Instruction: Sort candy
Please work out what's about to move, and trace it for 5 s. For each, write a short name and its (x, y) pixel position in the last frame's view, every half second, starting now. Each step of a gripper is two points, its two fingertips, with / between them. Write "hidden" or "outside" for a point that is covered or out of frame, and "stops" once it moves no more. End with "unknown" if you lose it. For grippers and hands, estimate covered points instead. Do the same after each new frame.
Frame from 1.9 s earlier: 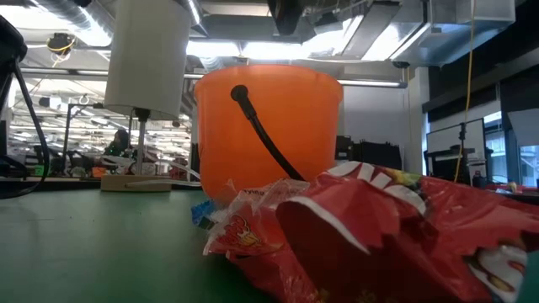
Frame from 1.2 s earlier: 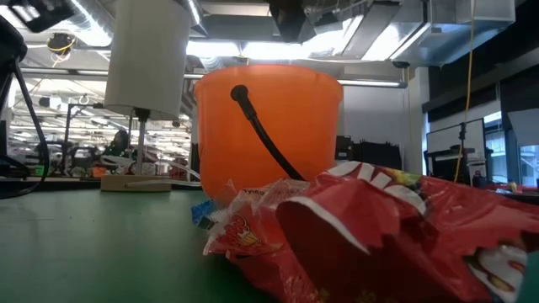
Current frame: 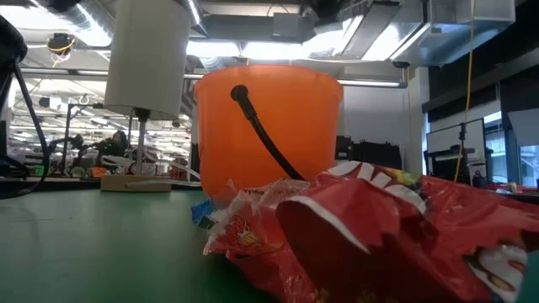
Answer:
red candy in clear wrapper: (264, 218) (263, 214) (262, 211) (261, 177) (233, 56) hidden hidden hidden hidden hidden hidden
white and blue candy bar: (255, 212) (253, 207) (252, 202) (251, 200) (243, 212) stops
crumpled red Skittles packet: (396, 237) (387, 232) (378, 226) (393, 239) stops
robot's right gripper: outside (368, 42)/(328, 77) (365, 207)/(310, 201) (333, 214)/(327, 213) (279, 35)/(279, 36) (261, 9)/(261, 9) (250, 41)/(250, 41) (278, 100)/(278, 100) (282, 108)/(282, 108) (279, 104)/(281, 106) (275, 48)/(277, 58)

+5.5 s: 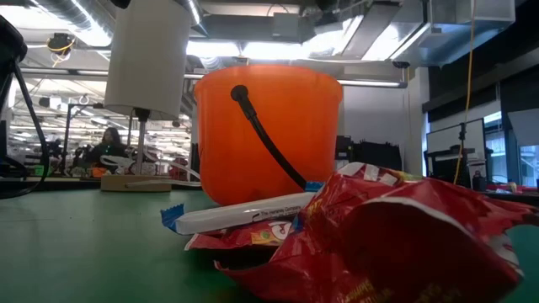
orange plastic bucket with black handle: (269, 135) (285, 133) (301, 131) (301, 132) (301, 132) (301, 133) (301, 135) (300, 137) stops
white and blue candy bar: (243, 212) (242, 213) (240, 213) (238, 214) (237, 214) (235, 215) (234, 216) (232, 216) (232, 216) (229, 216) (227, 216)
small red Skittles packet: (263, 235) (263, 235) (263, 235) (263, 235) (263, 235) (263, 235) (267, 232) (271, 230) (275, 230) (280, 230) (285, 231)
robot's right gripper: outside (271, 61)/(261, 79) (289, 169)/(275, 173) (284, 122)/(273, 131) outside/(240, 20) (217, 67)/(210, 84) (229, 219)/(224, 208) (193, 149)/(197, 149) (201, 214)/(207, 207) (181, 170)/(196, 168) (196, 242)/(211, 225)

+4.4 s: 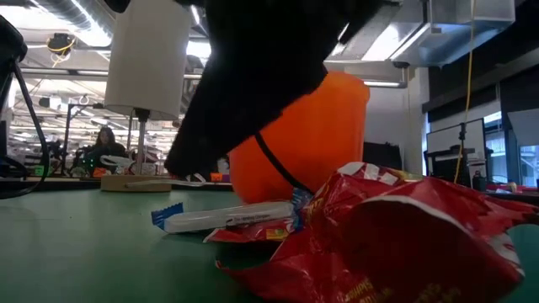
white and blue candy bar: (229, 216) (228, 216) (206, 185) hidden hidden hidden hidden hidden hidden hidden hidden
crumpled red Skittles packet: (389, 239) (389, 239) (389, 239) (389, 239) (389, 239) (389, 239) (389, 239) (389, 239) (383, 239) (373, 239) (362, 239)
small red Skittles packet: (279, 230) (284, 230) (286, 229) (286, 229) (286, 229) (286, 229) (286, 229) (286, 229) (287, 229) stops
robot's right gripper: (175, 164)/(190, 166) (194, 243)/(211, 224) (183, 197)/(189, 195) outside outside outside outside (291, 108)/(287, 111) (319, 10)/(313, 28) outside/(380, 134) outside/(368, 270)

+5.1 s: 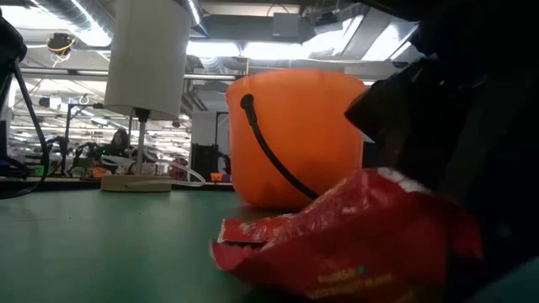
orange plastic bucket with black handle: (297, 139) (297, 139) (297, 139) (297, 139) (297, 139) (291, 141) (277, 144) stops
small red Skittles packet: (291, 228) (291, 228) (291, 228) (291, 228) (291, 228) (291, 228) (291, 228) (291, 229) (289, 221) (278, 159) hidden
robot's right gripper: (428, 285)/(378, 265) (329, 32)/(324, 41) (292, 35)/(293, 36) (289, 68)/(294, 75) outside/(269, 23) (299, 135)/(273, 140) (288, 91)/(275, 96) (244, 21)/(247, 60) (285, 238)/(289, 218) (278, 205)/(279, 204) outside

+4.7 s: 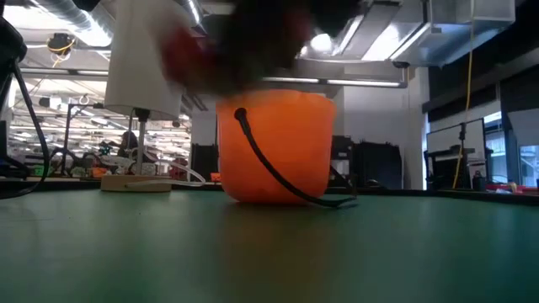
small red Skittles packet: (233, 51) hidden hidden (268, 51) (264, 67) hidden hidden hidden hidden hidden hidden
robot's left gripper: outside outside outside outside outside outside outside outside outside (126, 14)/(126, 14) (127, 16)/(127, 16)
robot's right gripper: (224, 64)/(227, 69) outside outside (263, 60)/(266, 63) (257, 51)/(265, 66) outside outside (440, 1)/(440, 1) (436, 38)/(436, 38) (444, 39)/(444, 39) (432, 56)/(432, 56)

